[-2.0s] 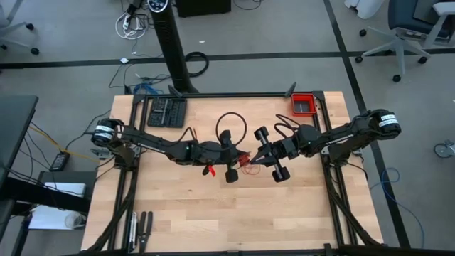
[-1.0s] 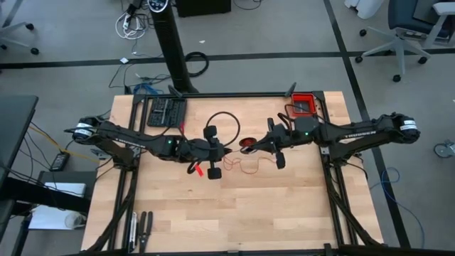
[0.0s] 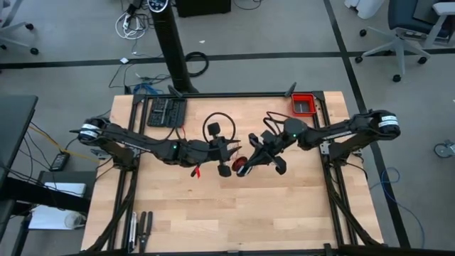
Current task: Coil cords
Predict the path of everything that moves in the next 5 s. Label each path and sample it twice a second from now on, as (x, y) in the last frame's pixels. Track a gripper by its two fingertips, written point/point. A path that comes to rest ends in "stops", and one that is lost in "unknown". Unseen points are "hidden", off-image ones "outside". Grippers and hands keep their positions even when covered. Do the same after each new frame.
red wire spool: (242, 166) (252, 175) (255, 170) (250, 163) (253, 159) (252, 155) (252, 156) (253, 157) (252, 155) (254, 141) (256, 147)
thin red wire: (240, 159) (248, 164) (250, 169) (256, 170) (260, 171) (257, 168) stops
robot's left gripper: (240, 140)/(241, 146) (245, 145)/(247, 150) (247, 147)/(248, 153) (251, 151)/(252, 154) (250, 154)/(250, 154) (249, 153)/(249, 155) (242, 150)/(243, 154) (241, 145)/(242, 148) (241, 148)/(241, 148) (239, 160)/(239, 160) (238, 154)/(238, 154)
robot's right gripper: (247, 165)/(247, 165) (260, 174)/(260, 174) (263, 169)/(263, 168) (259, 165)/(259, 164) (261, 160)/(261, 160) (261, 156)/(261, 156) (261, 156)/(261, 156) (261, 158)/(261, 157) (260, 153)/(260, 153) (259, 142)/(259, 142) (260, 147)/(260, 147)

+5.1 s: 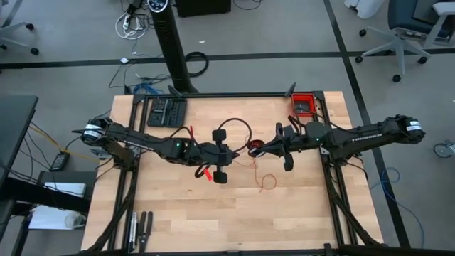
red wire spool: (257, 148) (255, 167) (265, 172) (261, 159) (258, 141) (263, 132) (267, 124) (271, 116) (273, 114) (276, 111) (266, 120)
thin red wire: (257, 168) (256, 167) (257, 166) (258, 170) (259, 175) (255, 172) (250, 169) (247, 167) (250, 171) (251, 173) (242, 178)
robot's left gripper: (239, 155)/(239, 155) (247, 141)/(247, 141) (247, 137)/(247, 137) (249, 151)/(249, 151) (250, 166)/(250, 166) (241, 174)/(241, 174) (233, 174)/(233, 174) (235, 173)/(235, 173) (238, 174)/(238, 174) (234, 184)/(234, 184) (227, 179)/(227, 179)
robot's right gripper: (260, 148)/(260, 148) (259, 164)/(259, 164) (274, 169)/(273, 169) (272, 159)/(272, 159) (267, 144)/(267, 144) (266, 139)/(266, 139) (272, 128)/(272, 128) (277, 120)/(277, 120) (279, 117)/(279, 117) (281, 116)/(281, 116) (271, 125)/(271, 125)

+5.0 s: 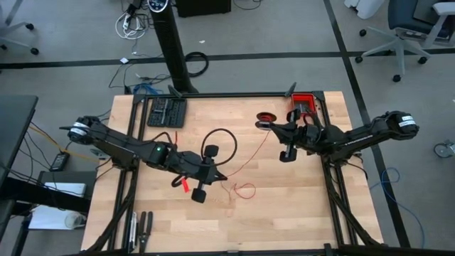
red wire spool: (266, 120) (265, 129) (266, 140) (267, 155) (268, 167) (269, 177) (268, 185) (263, 181) (257, 180) (254, 185) (260, 192)
thin red wire: (242, 178) (236, 179) (233, 181) (235, 180) (239, 175) (243, 168) (246, 163) (245, 167) (243, 170) (242, 169) (245, 167)
robot's left gripper: (227, 179)/(227, 179) (219, 173)/(219, 173) (213, 168)/(213, 168) (214, 160)/(214, 160) (226, 140)/(226, 140) (237, 128)/(237, 128) (250, 134)/(250, 134) (253, 143)/(253, 143) (253, 144)/(253, 144) (250, 141)/(250, 141) (249, 133)/(249, 133)
robot's right gripper: (271, 125)/(271, 125) (273, 132)/(273, 132) (271, 140)/(271, 140) (270, 156)/(270, 156) (270, 171)/(270, 171) (271, 181)/(271, 181) (279, 183)/(279, 183) (269, 179)/(269, 179) (266, 177)/(266, 176) (260, 182)/(259, 182) (264, 190)/(263, 190)

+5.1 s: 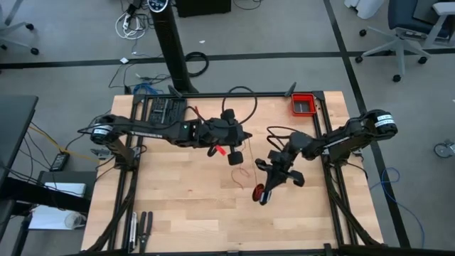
red wire spool: (261, 193) (269, 194) (262, 184) (256, 183) (261, 191) (263, 194) (266, 195) (270, 195) (273, 195) (273, 186) (274, 186)
robot's left gripper: (251, 135)/(251, 135) (253, 142)/(253, 142) (254, 157)/(254, 157) (255, 158)/(255, 158) (256, 144)/(256, 144) (253, 139)/(253, 139) (254, 147)/(254, 147) (250, 147)/(251, 154) (240, 155)/(241, 163) (242, 172)/(242, 181) (245, 161)/(246, 171)
robot's right gripper: (266, 191)/(265, 191) (278, 191)/(278, 191) (272, 181)/(272, 181) (261, 180)/(261, 180) (266, 188)/(266, 188) (270, 192)/(270, 192) (272, 190)/(271, 190) (276, 191)/(275, 191) (280, 190)/(280, 190) (280, 182)/(280, 182) (281, 182)/(280, 182)

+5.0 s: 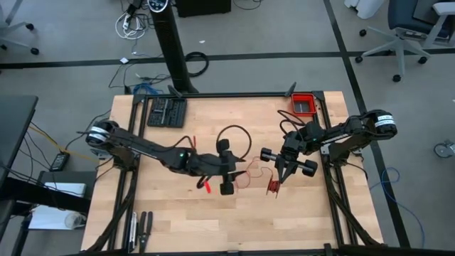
red wire spool: (274, 186) (273, 185) (271, 183) (270, 181) (269, 181) (266, 177) (260, 170) (253, 167) (248, 167) (250, 164) (250, 164)
thin red wire: (252, 173) (253, 172) (253, 171) (254, 170) (255, 170) (252, 173) (247, 178) (243, 180) stops
robot's left gripper: (245, 161)/(246, 171) (252, 155)/(254, 166) (257, 161)/(258, 171) (259, 160)/(261, 170) (262, 162)/(262, 163) (261, 160)/(262, 160) (258, 172)/(258, 172) (242, 172)/(242, 172) (239, 171)/(239, 171) (240, 155)/(241, 160) (240, 155)/(241, 160)
robot's right gripper: (281, 182)/(280, 182) (279, 181)/(279, 181) (280, 180)/(280, 180) (278, 177)/(277, 176) (276, 176)/(276, 176) (272, 174)/(271, 174) (272, 169)/(271, 169) (254, 159)/(254, 159) (254, 166)/(254, 166) stops

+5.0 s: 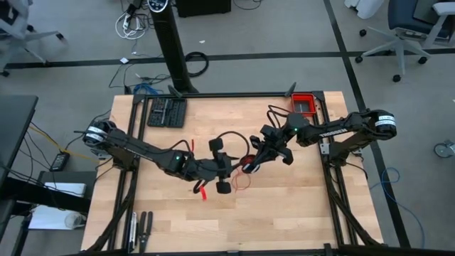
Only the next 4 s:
red wire spool: (250, 164) (250, 165) (249, 167) (249, 169) (253, 163) (256, 158) (258, 153) (254, 148) (253, 146)
thin red wire: (241, 180) (246, 179) (250, 179) (255, 178) (250, 177) (246, 176) (243, 175) stops
robot's left gripper: (240, 155)/(241, 160) (238, 155)/(240, 161) (237, 148)/(239, 153) (237, 157)/(239, 163) (241, 159)/(243, 165) (247, 145)/(248, 151) (247, 142)/(248, 147) (247, 140)/(248, 145) (247, 142)/(247, 143)
robot's right gripper: (253, 165)/(253, 165) (253, 162)/(252, 162) (253, 165)/(253, 165) (254, 165)/(254, 165) (263, 161)/(263, 161) (268, 158)/(268, 158) (264, 151)/(264, 151) (259, 148)/(259, 148) (261, 152)/(259, 149)

